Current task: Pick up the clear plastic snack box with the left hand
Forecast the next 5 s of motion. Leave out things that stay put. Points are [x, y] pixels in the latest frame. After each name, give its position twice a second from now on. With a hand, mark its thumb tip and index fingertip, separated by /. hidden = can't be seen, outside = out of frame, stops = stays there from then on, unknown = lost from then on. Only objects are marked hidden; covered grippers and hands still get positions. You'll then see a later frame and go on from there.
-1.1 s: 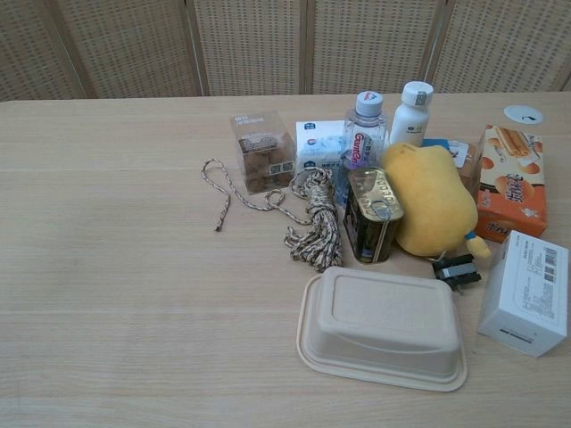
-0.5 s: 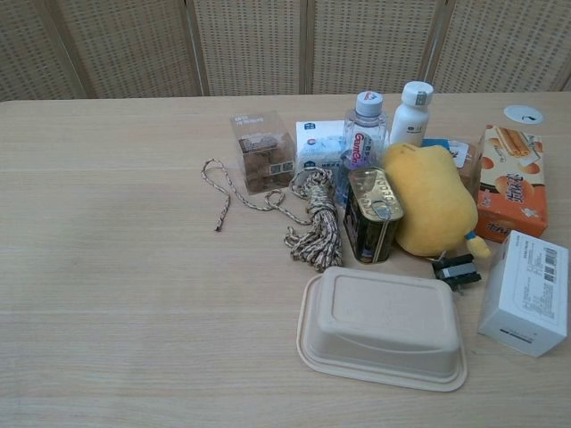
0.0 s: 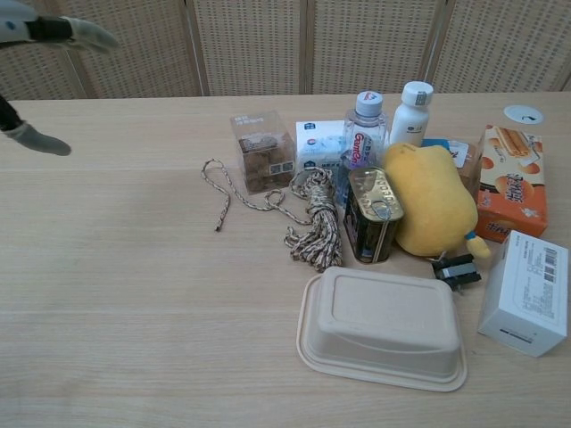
clear plastic snack box: [263, 152] [263, 152] [263, 152] [260, 154] [218, 182] [209, 188] [209, 188] [210, 187] [212, 186] [211, 174] [208, 143]
coiled speckled rope: [303, 216] [303, 216] [303, 216] [302, 217] [296, 224] stops
left five-fingered robot hand: [70, 151]/[118, 45] [184, 151]/[226, 76] [240, 164]/[272, 101] [255, 179]/[287, 121] [193, 201]/[244, 144] [166, 181]/[213, 111] [171, 201]/[220, 133] [188, 199]/[238, 134] [199, 207]/[256, 141] [197, 193]/[244, 133] [209, 157]/[231, 112]

